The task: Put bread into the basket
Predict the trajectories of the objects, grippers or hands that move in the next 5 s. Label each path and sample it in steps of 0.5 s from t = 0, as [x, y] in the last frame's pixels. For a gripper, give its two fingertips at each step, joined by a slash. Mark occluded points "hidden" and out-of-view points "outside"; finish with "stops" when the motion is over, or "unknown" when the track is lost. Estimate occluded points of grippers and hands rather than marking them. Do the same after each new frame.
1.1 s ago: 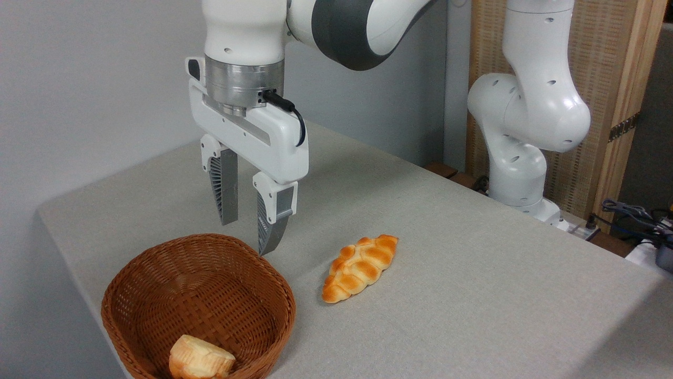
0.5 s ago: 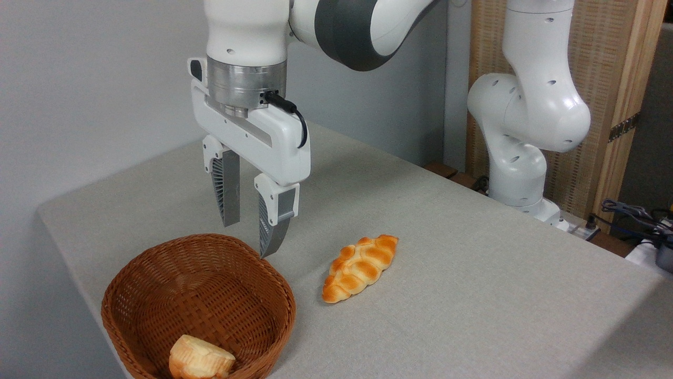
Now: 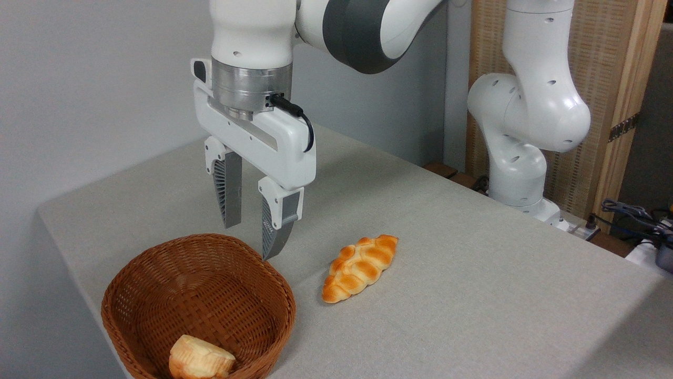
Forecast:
robot gripper: [231, 226]/[269, 259] [227, 222]/[265, 255] [226, 222]/[264, 255] [241, 222]/[278, 254] [264, 221]/[301, 252] [298, 232]/[336, 260] [327, 244]/[365, 269] [340, 249]/[377, 273] [341, 253]/[377, 277] [343, 256]/[373, 277] [345, 260]/[368, 275]

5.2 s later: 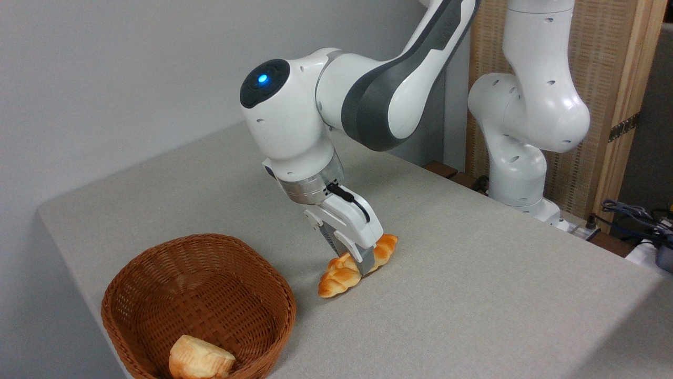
braided golden bread: [356, 265] [338, 261] [313, 256] [267, 253] [220, 250] [192, 263] [178, 286] [166, 306] stops
robot gripper: [346, 261]/[366, 275] [328, 255]/[347, 269] [304, 250]/[323, 264] [259, 246]/[278, 261] [215, 243]/[234, 258] [191, 238]/[215, 260] [182, 234]/[213, 266] [179, 231]/[217, 270] [203, 232]/[240, 268] [227, 233]/[262, 266] [238, 231]/[271, 263]

